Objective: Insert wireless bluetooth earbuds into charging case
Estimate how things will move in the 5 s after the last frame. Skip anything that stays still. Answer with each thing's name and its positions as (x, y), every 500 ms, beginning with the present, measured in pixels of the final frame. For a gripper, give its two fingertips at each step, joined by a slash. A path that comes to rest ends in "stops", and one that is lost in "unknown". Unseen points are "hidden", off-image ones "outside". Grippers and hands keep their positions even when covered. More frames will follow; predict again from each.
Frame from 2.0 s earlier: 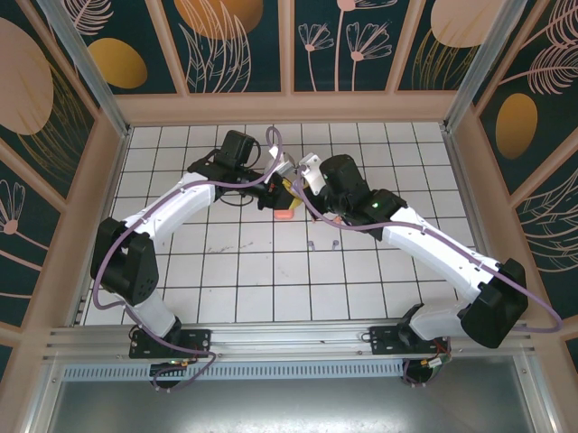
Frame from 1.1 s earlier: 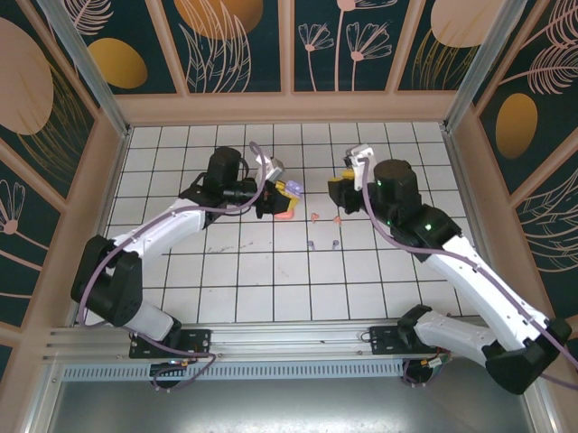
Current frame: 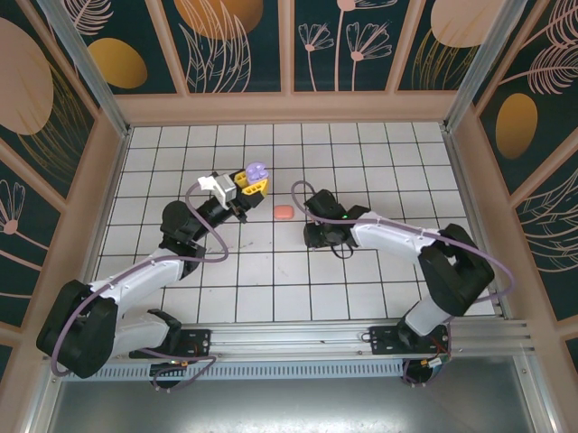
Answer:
purple round charging case: (256, 174) (253, 175) (251, 175) (251, 175) (252, 176) (259, 178) (265, 180) (269, 178) stops
robot's left gripper: (262, 172)/(266, 178) (258, 173)/(262, 179) (257, 173)/(262, 179) (257, 172)/(262, 179) (256, 173)/(261, 179) (260, 176)/(264, 183) (272, 178)/(276, 185) (277, 177)/(281, 184) stops
robot's right gripper: (311, 237)/(322, 235) (307, 241)/(317, 239) (307, 243)/(316, 240) (307, 242)/(313, 241) (307, 233)/(312, 232) (307, 183)/(312, 182) (299, 152)/(304, 150) (274, 169)/(279, 166) (269, 174)/(274, 171) stops

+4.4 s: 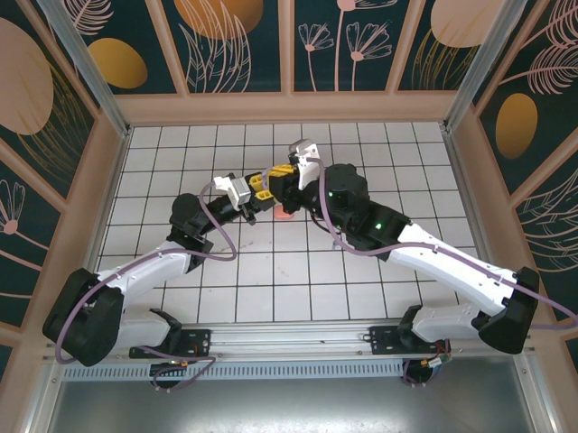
robot's right gripper: (269, 172)/(274, 169) (269, 172)/(273, 169) (271, 176)/(275, 173) (272, 176)/(275, 174) (272, 177)/(275, 175) (265, 180)/(270, 176) (259, 183)/(282, 169) (310, 153)/(335, 152) (336, 214)/(357, 219) (333, 235)/(350, 239) (331, 238)/(343, 241)

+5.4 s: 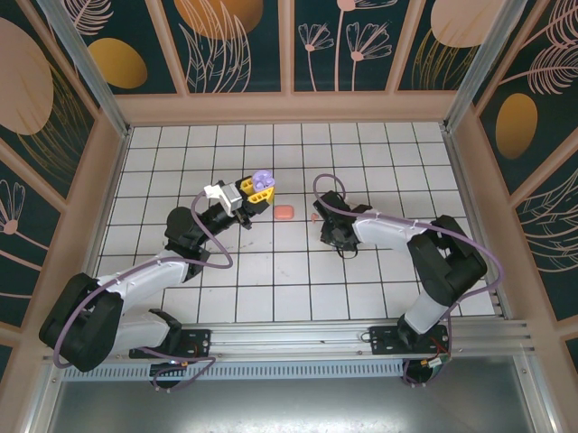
robot's right gripper: (330, 236)/(340, 239) (325, 239)/(335, 241) (324, 241)/(334, 243) (327, 242)/(333, 242) (323, 231)/(328, 232) (323, 191)/(328, 192) (306, 153)/(312, 153) (284, 160)/(290, 158) (276, 163)/(281, 161) (274, 165)/(279, 163) (275, 168)/(280, 166)

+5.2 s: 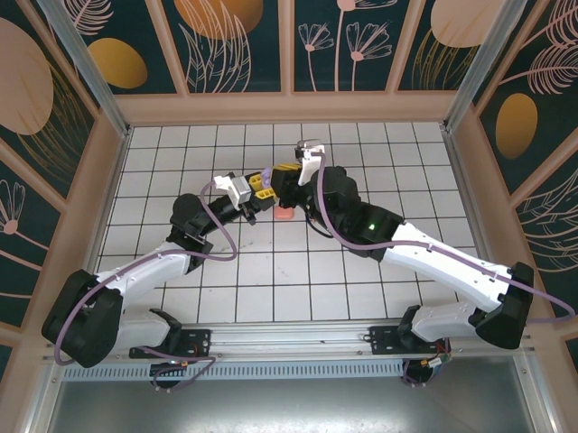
purple round charging case: (269, 178) (269, 177) (268, 176) (270, 178) (271, 181) (273, 183) (272, 185) (271, 187) (266, 192) (257, 201) hidden
robot's left gripper: (277, 177)/(281, 184) (277, 177)/(281, 184) (276, 176)/(280, 182) (275, 174)/(279, 182) (277, 180)/(281, 188) (279, 184)/(282, 191) (284, 186)/(287, 193) (278, 182)/(282, 187) (260, 194)/(264, 194) (257, 206)/(261, 205) (254, 200)/(258, 198)
robot's right gripper: (275, 168)/(280, 167) (274, 173)/(279, 172) (272, 172)/(285, 168) (274, 159)/(298, 155) (302, 141)/(310, 141) (274, 150)/(275, 150) (284, 175)/(285, 175) (317, 179)/(327, 180) (320, 206)/(335, 207) (325, 204)/(340, 206) (325, 204)/(341, 205)

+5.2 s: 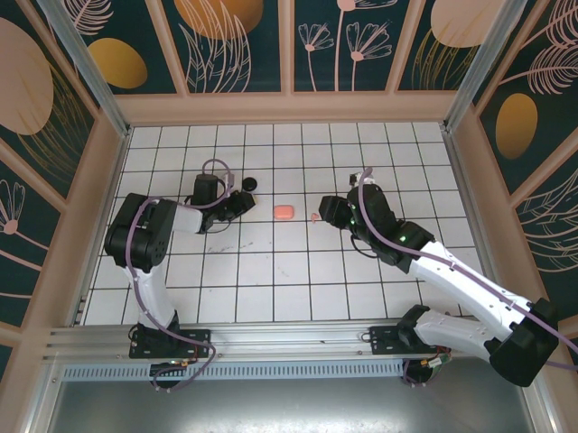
robot's left gripper: (253, 202)/(256, 199) (250, 200)/(256, 195) (225, 179)/(233, 174) (201, 153)/(216, 149) (180, 164)/(204, 154) (168, 164)/(192, 151) (170, 168)/(194, 154) (177, 170)/(200, 156) (195, 177)/(216, 166) (231, 182)/(246, 182) (250, 182)/(259, 187)
robot's right gripper: (325, 201)/(340, 203) (323, 197)/(340, 199) (313, 197)/(331, 199) (285, 203)/(307, 202) (273, 208)/(297, 207) (272, 210)/(295, 210) (275, 212)/(296, 212) (278, 210)/(294, 211) (279, 208)/(296, 210) (273, 166)/(291, 170) (271, 159)/(286, 168)

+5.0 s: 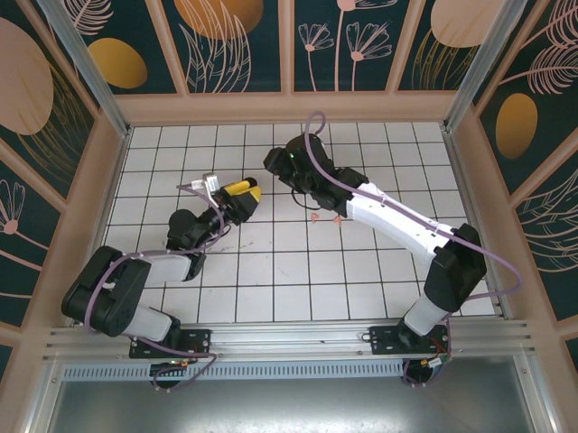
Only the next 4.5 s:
pink oblong charging case: hidden hidden hidden hidden hidden (275, 172) (284, 186) (286, 193) stops
robot's left gripper: (249, 182)/(259, 187) (259, 173)/(265, 178) (263, 169)/(268, 174) (266, 167)/(268, 170) (266, 167)/(268, 169) (279, 173)/(281, 174) (289, 190)/(290, 192) (289, 194)/(290, 196) stops
robot's right gripper: (271, 159)/(286, 168) (262, 160)/(276, 169) (257, 161)/(271, 170) (257, 160)/(272, 169) (257, 157)/(274, 169) (299, 150)/(317, 158) (303, 190)/(321, 182) (292, 194)/(307, 187) (307, 190)/(320, 187) (309, 197)/(319, 193)

